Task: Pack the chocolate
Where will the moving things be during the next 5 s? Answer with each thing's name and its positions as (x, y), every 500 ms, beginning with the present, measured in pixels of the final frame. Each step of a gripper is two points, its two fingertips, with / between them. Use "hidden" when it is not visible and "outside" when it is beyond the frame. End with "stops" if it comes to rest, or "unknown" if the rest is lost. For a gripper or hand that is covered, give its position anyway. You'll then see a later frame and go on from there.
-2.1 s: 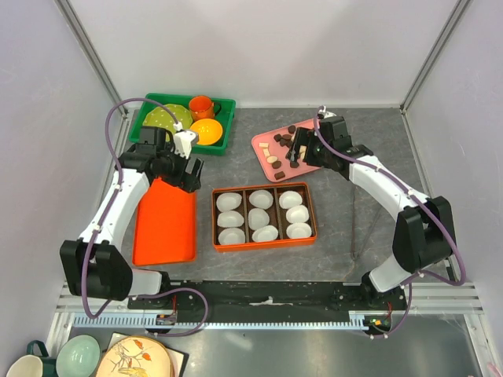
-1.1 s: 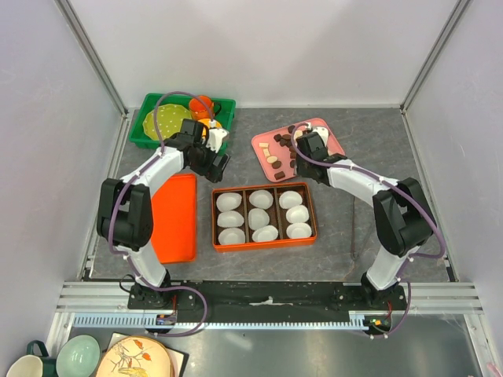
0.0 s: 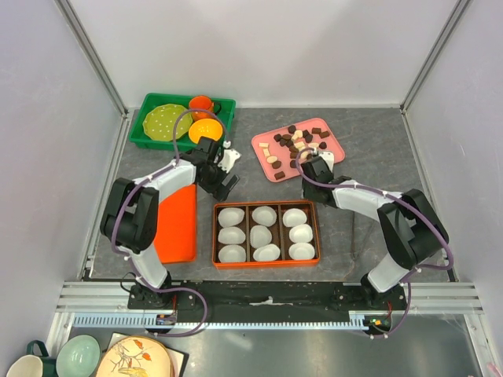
pink tray of chocolates: (298, 150) (298, 150) (298, 150) (298, 150) (298, 150) (298, 150) (298, 150) (297, 151) (289, 155) (283, 158) (279, 159)
round dark chocolate: (294, 164) (294, 164) (294, 164) (294, 164) (295, 164) (295, 164) (295, 164) (294, 165) (284, 168) (277, 172) (271, 173)
robot's left gripper: (208, 183)/(225, 198) (237, 143)/(256, 156) (242, 158)/(261, 168) (243, 163)/(263, 171) (242, 164)/(262, 171) (245, 160)/(266, 166) (247, 163)/(267, 168) (249, 162)/(266, 168) (241, 166)/(254, 172) (237, 169)/(246, 175) (234, 170)/(240, 175)
robot's right gripper: (306, 194)/(320, 195) (310, 155)/(325, 158) (325, 162)/(339, 166) (325, 164)/(339, 169) (323, 167)/(337, 171) (323, 167)/(337, 171) (322, 168)/(336, 172) (323, 172)/(337, 175) (331, 179)/(346, 184) (337, 203)/(352, 208) (340, 209)/(355, 215)

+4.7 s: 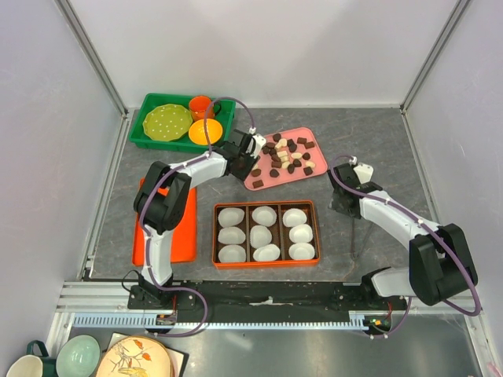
metal tongs: (362, 221) (362, 221) (361, 221) (356, 220) (353, 218) (321, 207) (276, 194) (262, 209) (253, 217) (251, 223) (249, 225)
robot's left gripper: (238, 170)/(245, 176) (232, 168)/(238, 173) (232, 167)/(237, 173) (232, 167)/(238, 174) (225, 157)/(241, 175) (215, 141)/(234, 158) (204, 167)/(220, 189) (198, 183)/(210, 213) (209, 200)/(212, 230) (210, 217)/(210, 225) (209, 231)/(209, 231)
robot's right gripper: (338, 207)/(353, 212) (341, 212)/(356, 217) (343, 218)/(356, 224) (343, 218)/(349, 220) (345, 218)/(345, 218) (328, 182)/(328, 182) (268, 199)/(268, 199) (251, 220)/(251, 220) (245, 231)/(245, 231) (243, 238)/(243, 238) (245, 241)/(245, 241)

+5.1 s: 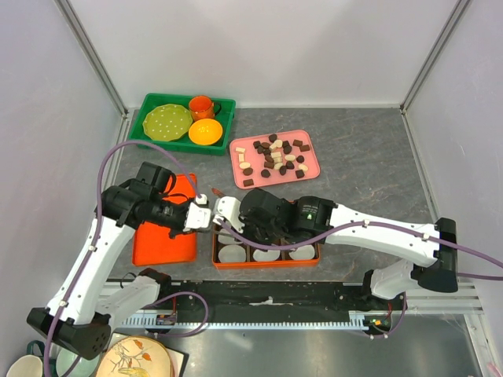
metal tongs: (248, 225) (251, 227) (260, 186) (254, 140) (250, 128) (249, 133) (250, 139) (250, 144) (251, 145) (255, 148) (258, 155)
robot's left gripper: (209, 230)/(209, 230) (214, 232)/(214, 232) (223, 215)/(223, 215) (226, 170)/(226, 170) (219, 161)/(219, 161) (219, 168)/(219, 168) (218, 174)/(218, 174) (219, 177)/(219, 177) (219, 179)/(219, 179) (216, 175)/(220, 188) (199, 162)/(215, 181)
robot's right gripper: (246, 240)/(246, 240) (239, 238)/(248, 215) (251, 193)/(273, 166) (265, 188)/(284, 169) (269, 147)/(270, 137) (260, 146)/(261, 131) (253, 145)/(258, 131) (246, 150)/(249, 136) (241, 151)/(241, 146) (244, 153)/(244, 150) (251, 158)/(252, 155)

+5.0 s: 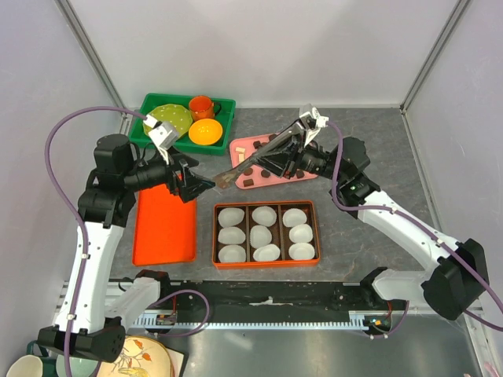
metal tongs: (259, 154) (256, 163) (256, 163) (256, 163) (256, 165) (261, 161) (258, 150) (253, 137) (248, 132) stops
robot's left gripper: (199, 162)/(215, 182) (222, 182)/(223, 203) (228, 196)/(228, 204) (228, 201)/(228, 201) (227, 203)/(227, 203) (222, 176)/(225, 190) (204, 162)/(213, 169) (191, 171)/(211, 183) (188, 170)/(209, 182) stops
robot's right gripper: (251, 158)/(252, 155) (247, 169)/(248, 166) (247, 170)/(248, 167) (246, 174)/(247, 167) (243, 171)/(244, 164) (249, 163)/(249, 163) (254, 148)/(254, 148) (246, 131)/(247, 131) (241, 119)/(241, 119) (237, 121)/(241, 118) (233, 123)/(242, 117)

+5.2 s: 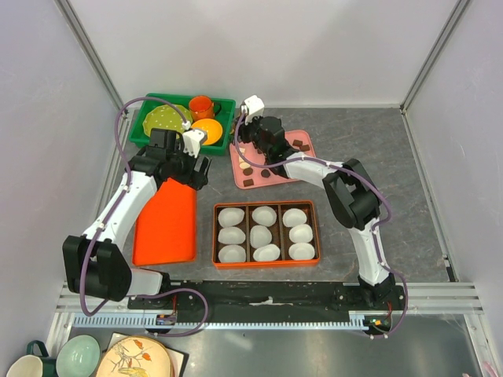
metal tongs: (244, 133) (246, 135) (248, 137) (250, 137) (252, 138) (250, 150) (247, 174) (240, 190) (241, 189) (254, 157) (265, 136)
rectangular white chocolate: (241, 150) (243, 151) (245, 152) (247, 152) (248, 152) (241, 164) (236, 190) (231, 210) (231, 222) stops
robot's left gripper: (186, 170)/(207, 181) (186, 170)/(207, 181) (185, 170)/(206, 182) (184, 169)/(205, 181) (184, 169)/(205, 181) (181, 173)/(203, 184) (176, 178)/(198, 189) stops
robot's right gripper: (234, 124)/(243, 118) (238, 129)/(247, 124) (239, 132)/(249, 126) (241, 135)/(252, 128) (244, 134)/(250, 130) (246, 132)/(250, 128) (237, 175)/(240, 171) (228, 195)/(231, 190) (227, 202)/(233, 194) (229, 177)/(233, 173) (259, 130)/(263, 128)

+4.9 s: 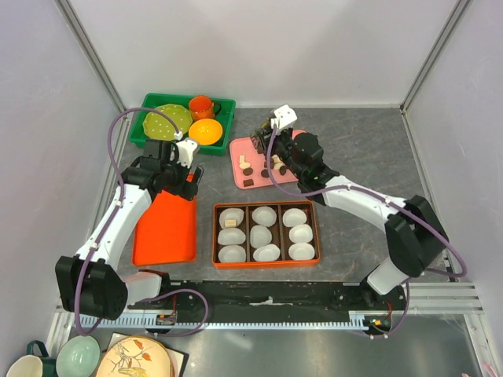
metal tongs: (263, 134) (272, 144) (270, 151) (272, 154) (272, 154) (270, 156) (269, 158) (263, 159) (262, 173) (269, 190) (269, 194)
round dark chocolate: (266, 174) (266, 174) (266, 174) (266, 174) (265, 174) (264, 174) (263, 174) (255, 174) (252, 186) (261, 205) (261, 209)
robot's right gripper: (257, 129)/(261, 127) (264, 135)/(268, 133) (265, 149)/(274, 145) (267, 154)/(277, 149) (267, 155)/(276, 150) (266, 159)/(275, 155) (262, 156)/(269, 152) (256, 156)/(262, 152) (253, 171)/(259, 166) (260, 189)/(265, 184) (259, 193)/(264, 187)

